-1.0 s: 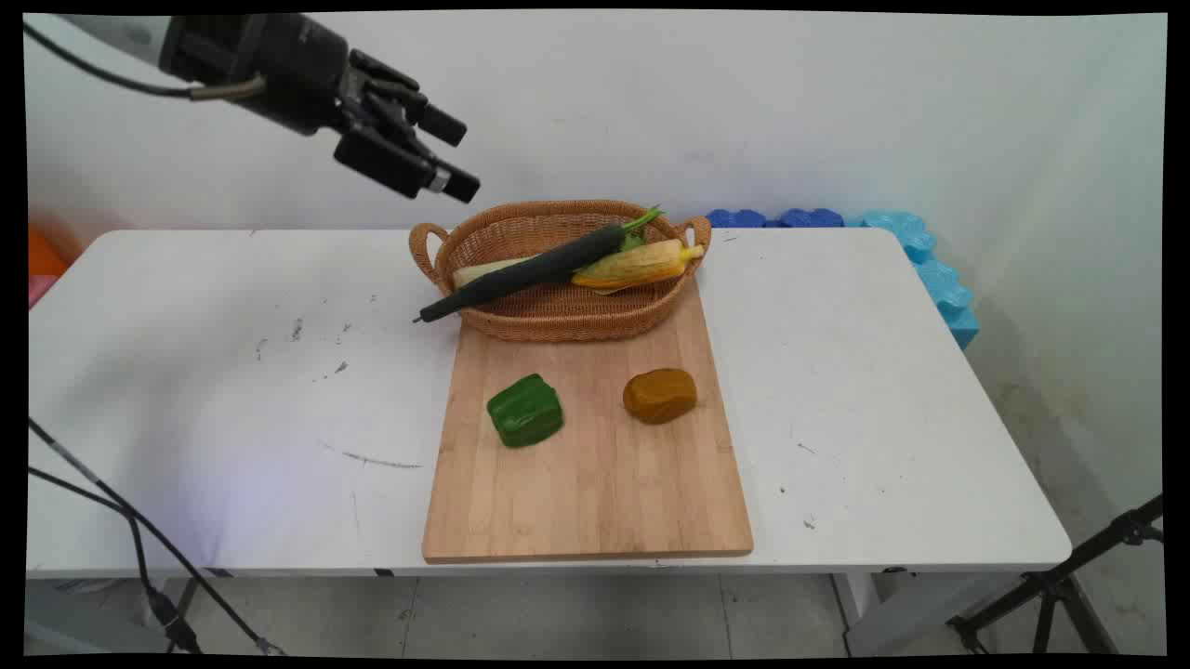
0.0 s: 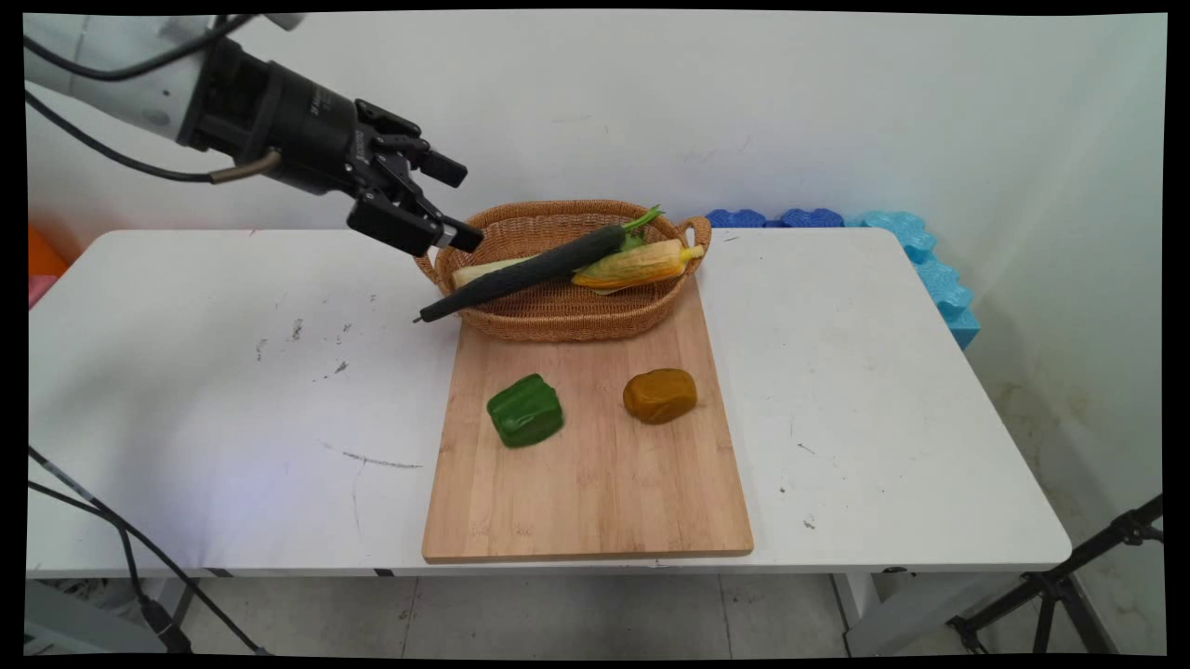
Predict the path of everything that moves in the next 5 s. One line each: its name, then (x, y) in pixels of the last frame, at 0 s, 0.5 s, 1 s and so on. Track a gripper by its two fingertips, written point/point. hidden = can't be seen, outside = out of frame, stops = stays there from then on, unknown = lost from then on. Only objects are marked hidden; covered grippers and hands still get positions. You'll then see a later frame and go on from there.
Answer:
brown potato: (660, 394) (660, 394) (660, 394) (660, 394) (660, 394) (660, 393) (659, 389) (657, 379) (634, 297) (601, 242) (586, 251)
black robot gripper: (476, 242)/(461, 178) (542, 279)/(530, 219) (609, 316)/(598, 259) (665, 353)/(656, 300) (681, 389)/(671, 339) (688, 407)/(678, 363) (683, 401)/(675, 367) (677, 390)/(671, 364) (651, 307)/(647, 282) (616, 249)/(615, 227) (604, 258)/(602, 236)

